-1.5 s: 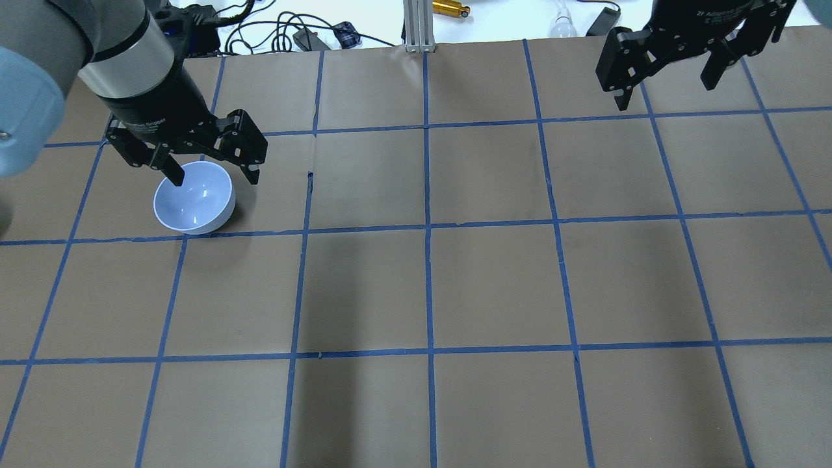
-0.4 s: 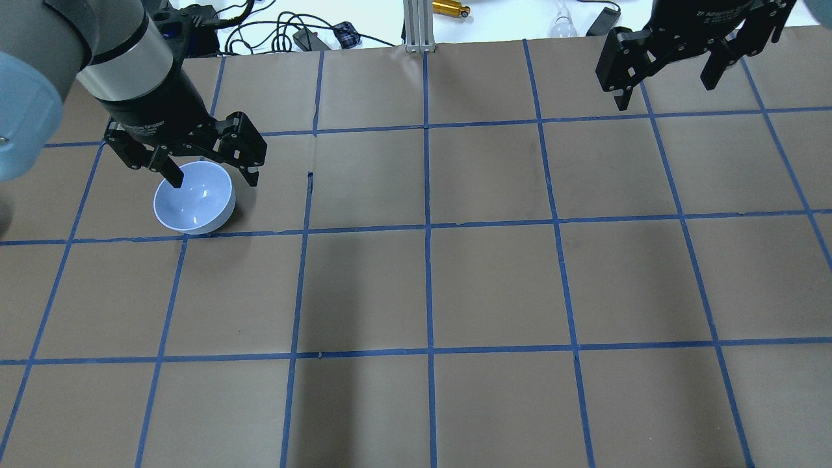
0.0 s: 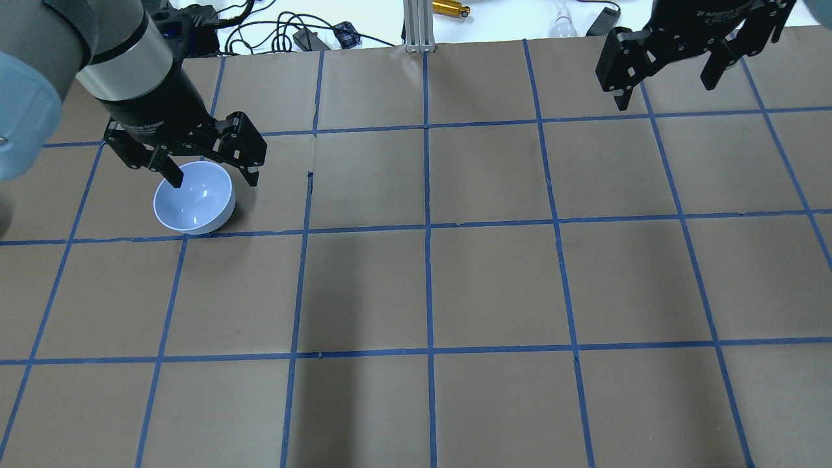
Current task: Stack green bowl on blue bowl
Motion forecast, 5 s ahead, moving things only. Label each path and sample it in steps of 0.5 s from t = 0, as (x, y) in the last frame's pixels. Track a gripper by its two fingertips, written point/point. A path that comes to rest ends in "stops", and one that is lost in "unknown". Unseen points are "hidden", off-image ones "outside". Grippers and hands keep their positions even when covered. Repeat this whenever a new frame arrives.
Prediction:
robot's left gripper: (182, 183)/(251, 182) (182, 184)/(251, 183) (178, 182)/(245, 184) (112, 166)/(173, 178) (11, 168)/(56, 194) outside outside outside outside outside outside

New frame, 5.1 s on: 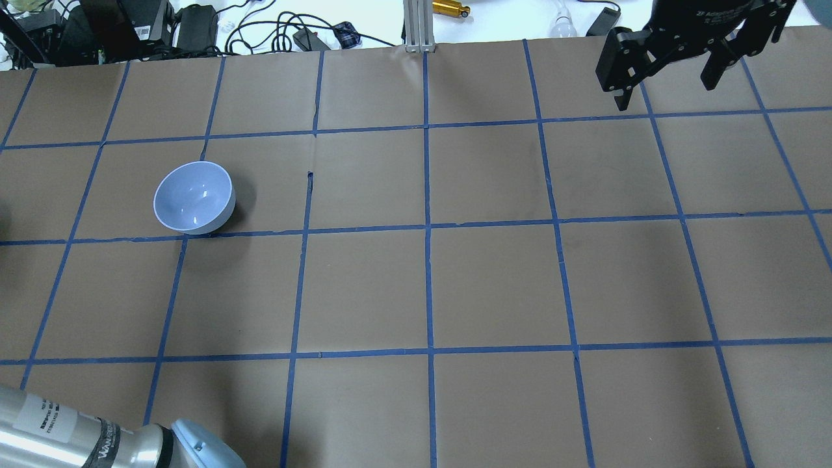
robot's left gripper: outside outside outside outside outside outside outside outside outside outside (61, 152)/(61, 154)

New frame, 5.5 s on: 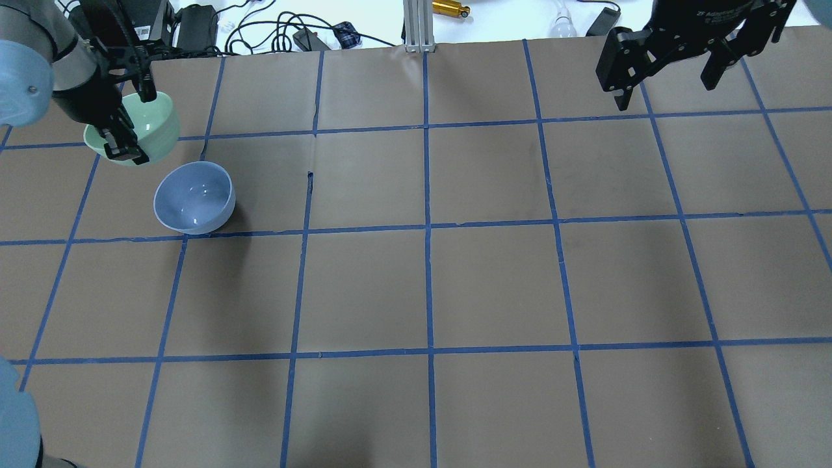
green bowl: (133, 129) (158, 157) (170, 180) (188, 193) stops
robot's left gripper: (142, 164)/(142, 166) (173, 192)/(174, 194) (185, 213)/(186, 215) (188, 217)/(189, 220) (187, 187)/(206, 216) (170, 163)/(215, 185) (160, 159)/(220, 162) (184, 170)/(248, 172) (191, 175)/(256, 177) stops

